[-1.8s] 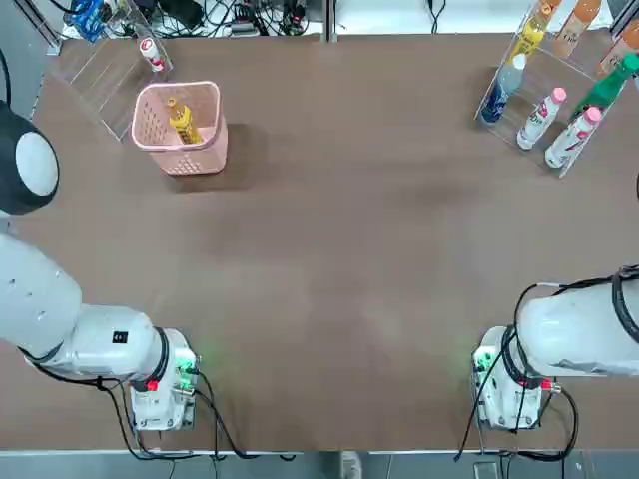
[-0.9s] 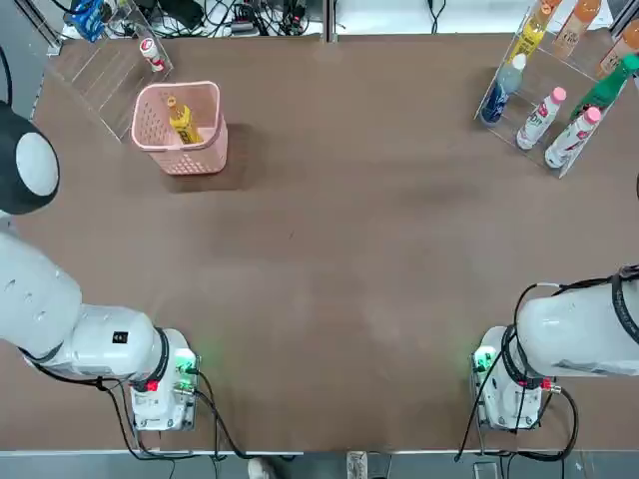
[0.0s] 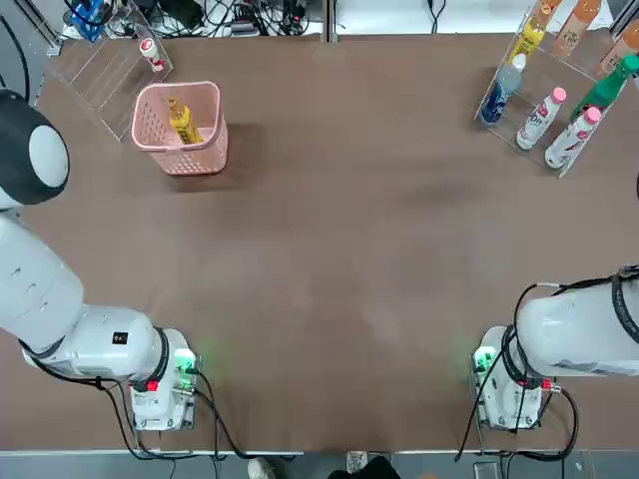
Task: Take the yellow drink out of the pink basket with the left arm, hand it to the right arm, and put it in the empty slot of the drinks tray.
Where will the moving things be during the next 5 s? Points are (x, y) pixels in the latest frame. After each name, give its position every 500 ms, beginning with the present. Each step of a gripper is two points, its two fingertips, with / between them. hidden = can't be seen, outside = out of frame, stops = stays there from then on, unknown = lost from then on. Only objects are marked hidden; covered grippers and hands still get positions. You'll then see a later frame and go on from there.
left gripper: outside (104, 16)/(134, 8) (122, 30)/(152, 20) (139, 44)/(173, 36) (148, 56)/(181, 48) (153, 67)/(184, 59) (158, 79)/(188, 71) (160, 89)/(190, 81) (162, 98)/(191, 90) (163, 105)/(191, 97) (164, 107)/(189, 99)

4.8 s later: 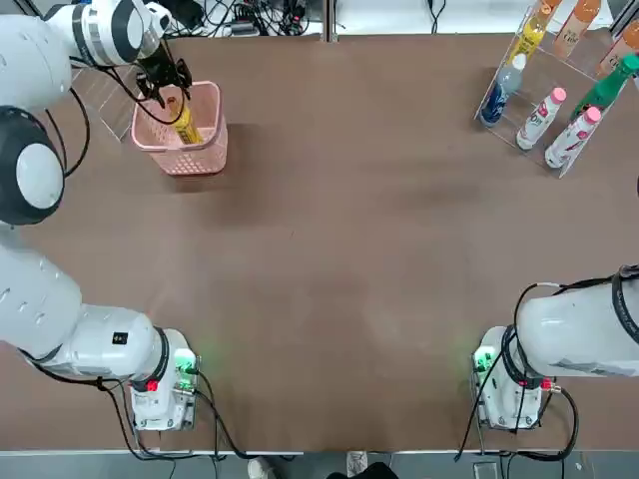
yellow drink bottle: (185, 126) (185, 126) (185, 126) (185, 126) (186, 126) (186, 119) (186, 112) (186, 106) (178, 86) (172, 72) (176, 59)
left gripper: (163, 107)/(190, 99) (165, 107)/(188, 100) (167, 108)/(186, 102) (168, 108)/(185, 103) (170, 109)/(182, 104) (168, 100)/(180, 95) (166, 91)/(178, 86) (164, 82)/(177, 77) (155, 61)/(169, 56) (147, 46)/(162, 40) (150, 29)/(165, 23)

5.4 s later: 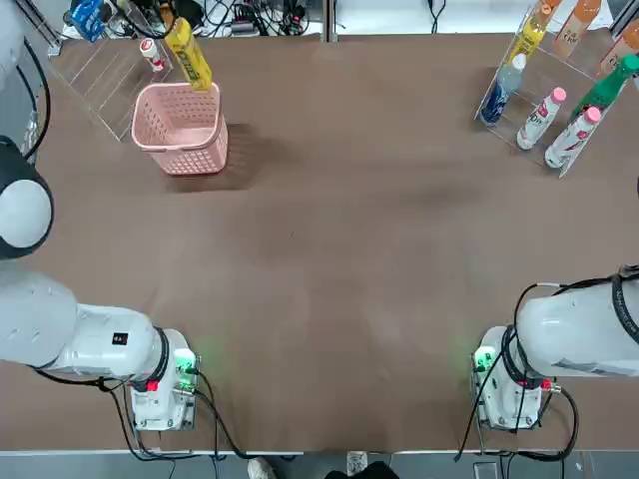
yellow drink bottle: (187, 52) (212, 50) (236, 61) (260, 77) (287, 93) (307, 109) (324, 121) (331, 129) (333, 133) stops
left gripper: (162, 21)/(177, 15) (188, 19)/(203, 13) (215, 29)/(230, 24) (245, 47)/(259, 42) (275, 65)/(288, 62) (299, 83)/(312, 80) (316, 98)/(329, 96) (324, 109)/(336, 107) (326, 114)/(338, 112) outside outside

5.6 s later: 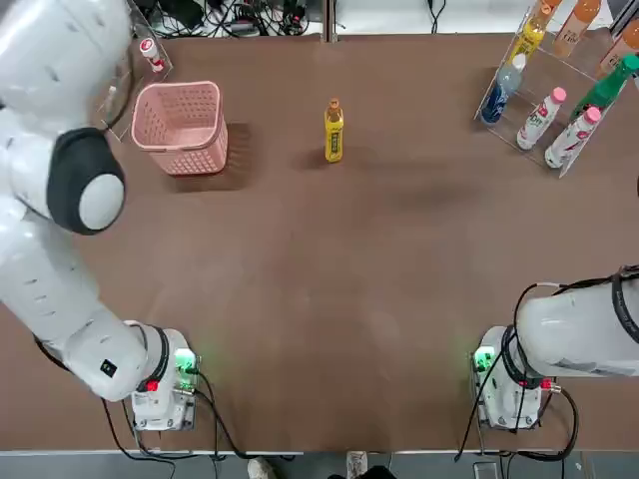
right gripper: outside outside outside outside outside outside outside (338, 78)/(371, 77) (334, 86)/(365, 85) (329, 96)/(356, 95) (324, 106)/(348, 105)

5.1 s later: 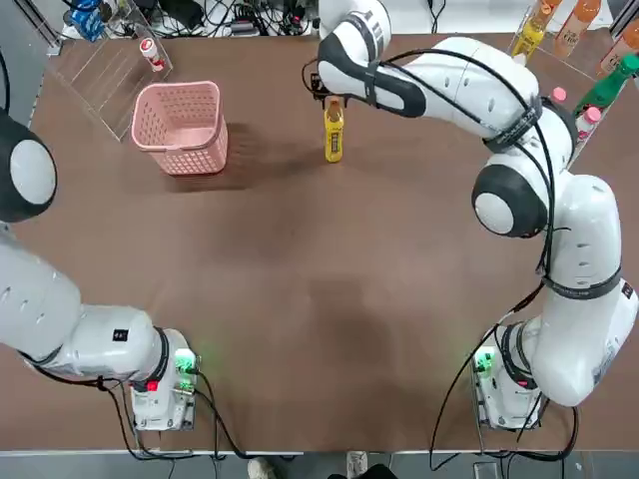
yellow drink bottle: (333, 134) (333, 134) (333, 134) (333, 134) (333, 134) (338, 124) (366, 101) (428, 70) (505, 50) (545, 46) (575, 46)
right gripper: (323, 108)/(346, 107) (323, 109)/(346, 108) (323, 110)/(345, 109) (325, 111)/(343, 110) (328, 112)/(340, 112) (333, 102)/(345, 102) (361, 75)/(375, 75) (428, 36)/(443, 38) (511, 12)/(528, 16) (557, 6)/(574, 10) (592, 4)/(609, 10)

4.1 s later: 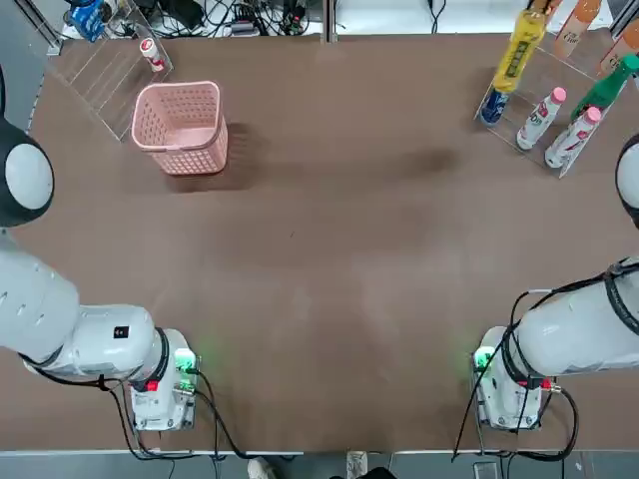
yellow drink bottle: (520, 47) (551, 46) (582, 47) (588, 38) (589, 31) (586, 36) (581, 38) (576, 41) (572, 48) (564, 55) (560, 60)
right gripper: (528, 8)/(545, 12) (564, 5)/(581, 10) (599, 5)/(616, 10) outside outside (600, 0)/(616, 5) (595, 2)/(611, 7) (591, 6)/(606, 11) (586, 14)/(601, 20) (578, 22)/(593, 28) (574, 29)/(588, 35)

